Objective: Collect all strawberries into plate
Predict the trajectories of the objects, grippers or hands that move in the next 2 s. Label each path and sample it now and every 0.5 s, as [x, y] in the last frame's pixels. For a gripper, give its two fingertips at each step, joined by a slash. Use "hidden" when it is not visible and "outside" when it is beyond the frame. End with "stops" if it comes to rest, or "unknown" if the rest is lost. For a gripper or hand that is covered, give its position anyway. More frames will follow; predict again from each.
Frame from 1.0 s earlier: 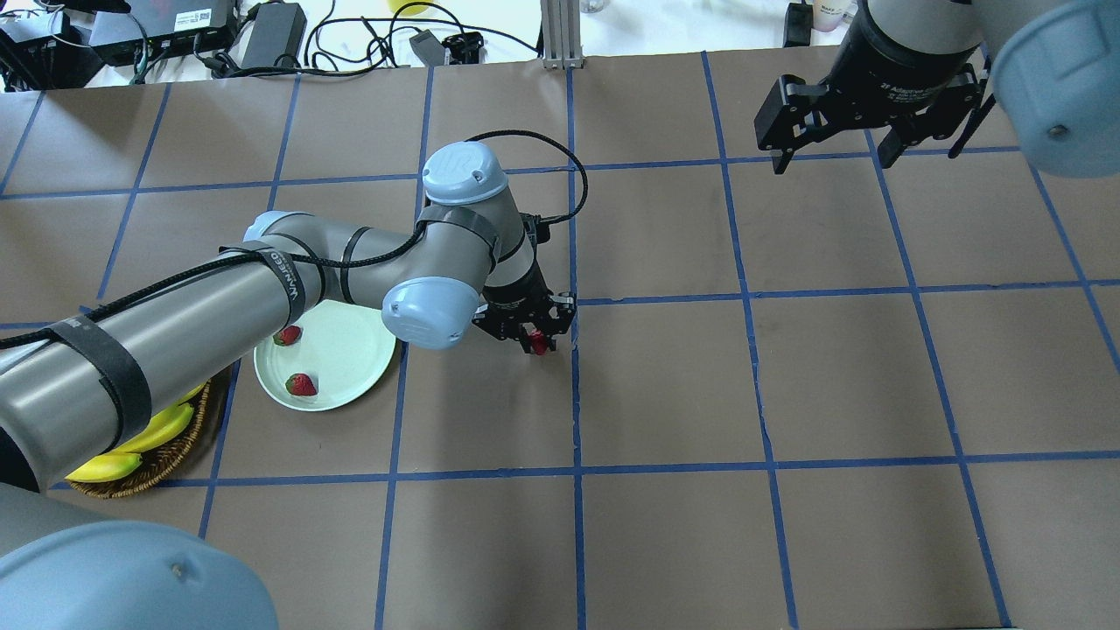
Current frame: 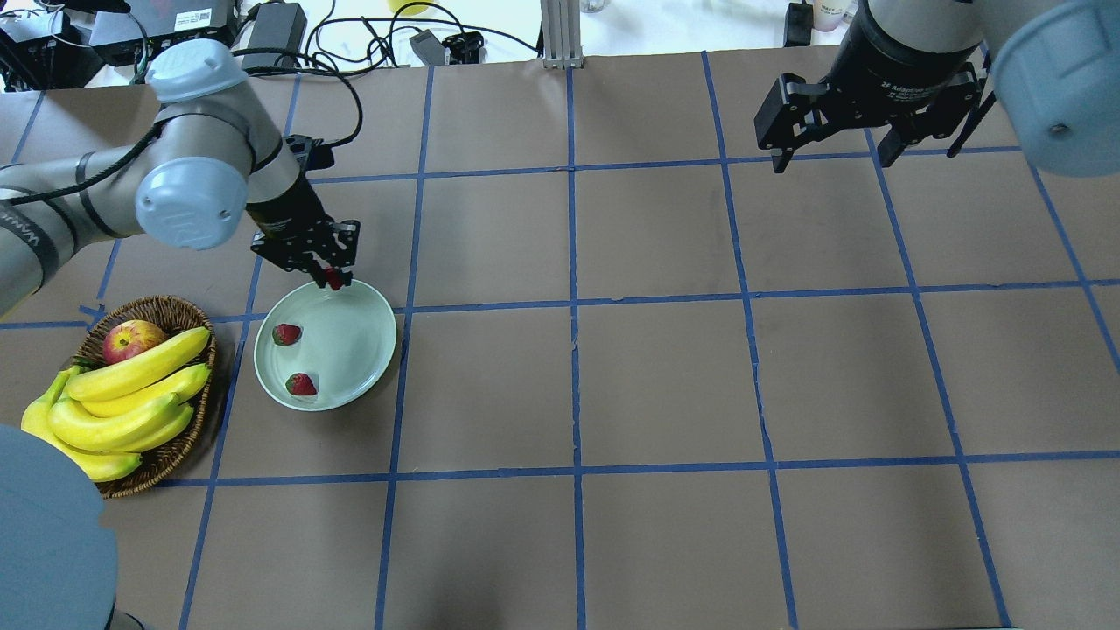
red strawberry: [333, 277] [318, 303] [334, 315] stops
robot's left gripper: [333, 282]/[355, 280] [300, 309]/[324, 305] [282, 294]/[341, 282] [228, 213]/[300, 198] [231, 166]/[316, 156]

